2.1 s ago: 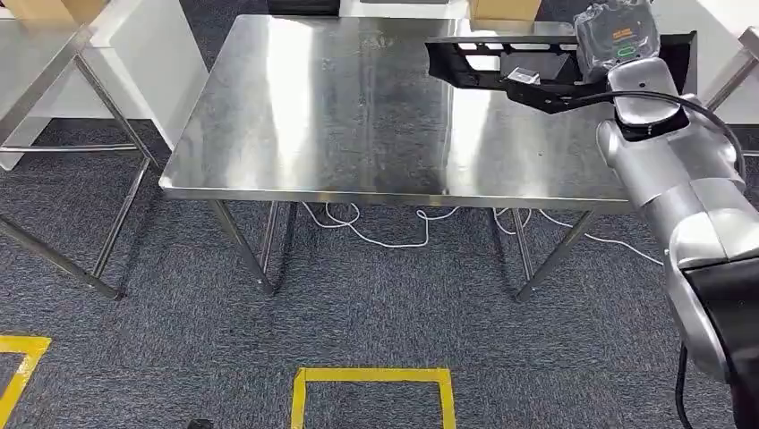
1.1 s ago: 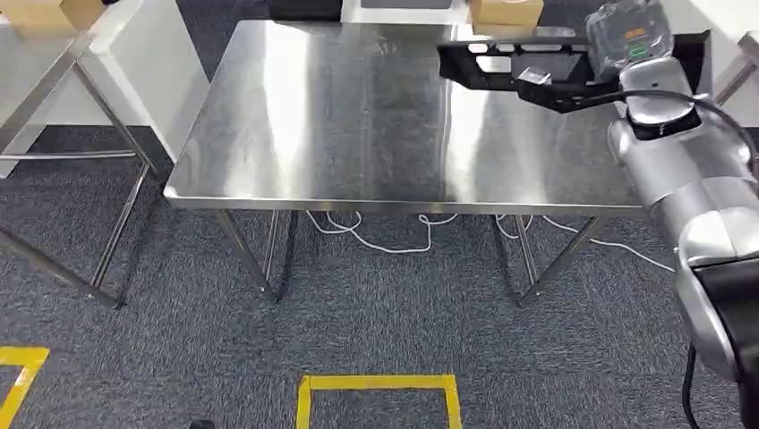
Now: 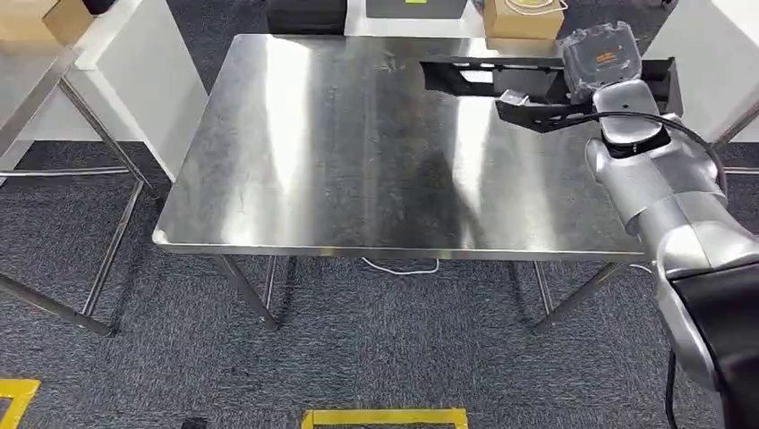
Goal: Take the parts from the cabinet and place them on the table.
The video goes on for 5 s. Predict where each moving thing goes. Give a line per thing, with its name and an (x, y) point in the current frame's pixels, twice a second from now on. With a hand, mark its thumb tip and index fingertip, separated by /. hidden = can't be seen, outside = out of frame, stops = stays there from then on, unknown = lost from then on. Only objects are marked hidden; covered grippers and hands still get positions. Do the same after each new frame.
black license plate holder: (550, 85) (500, 113) (481, 177) (483, 189) (479, 175) (481, 153) (482, 129) (484, 108) (464, 90) (358, 87) (259, 95)
right robot hand: (498, 104)/(565, 58) (460, 123)/(519, 68) (470, 118)/(527, 51) (484, 115)/(547, 52) (506, 107)/(574, 43) (522, 102)/(596, 37) (543, 99)/(626, 38) (571, 142)/(660, 104) (581, 242)/(659, 244) (562, 360)/(622, 386) (554, 412)/(612, 427)
left robot hand: (196, 420)/(136, 427) (187, 425)/(128, 427) outside outside (188, 423)/(129, 427) (192, 420)/(133, 427) (196, 420)/(136, 427) (200, 418)/(141, 427) (204, 415)/(145, 427) (211, 413)/(152, 427) (216, 409)/(157, 427)
right hand of person in white skirt: outside outside outside outside outside outside (336, 27)/(352, 34) (398, 48)/(412, 48) (397, 58)/(406, 56) (285, 55)/(295, 56) (193, 39)/(206, 45)
left hand of person in white skirt: outside outside outside outside outside outside outside outside outside (108, 68)/(111, 85) (101, 92)/(114, 116)

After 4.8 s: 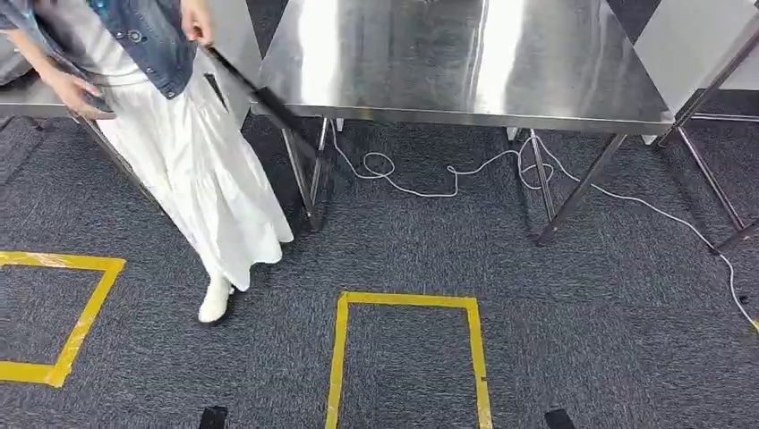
left robot hand: (216, 409)/(157, 427) (216, 409)/(157, 427) (216, 409)/(157, 427) (214, 408)/(155, 427) (214, 408)/(155, 427) (216, 410)/(157, 427) (216, 411)/(156, 427) (222, 415)/(163, 427) (228, 418)/(169, 427) outside outside

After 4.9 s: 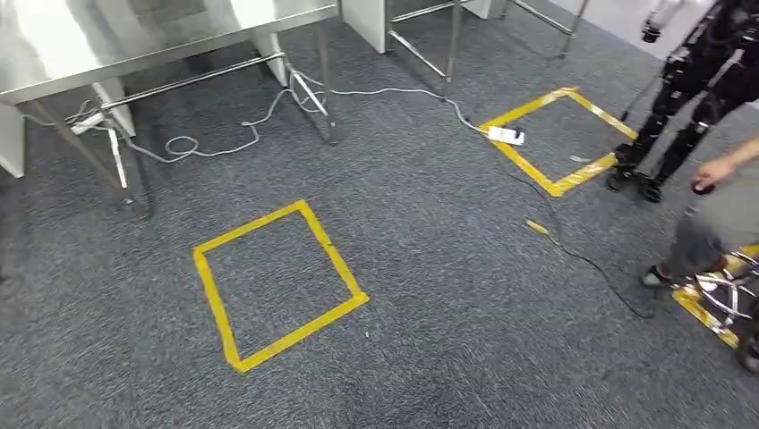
left hand of person in grey trousers: (700, 187)/(693, 184) (619, 147)/(613, 145) (541, 114)/(535, 111) (466, 101)/(460, 100) (391, 89)/(385, 88) (321, 91)/(315, 90) (252, 98)/(246, 97) (196, 108)/(190, 107) outside outside outside

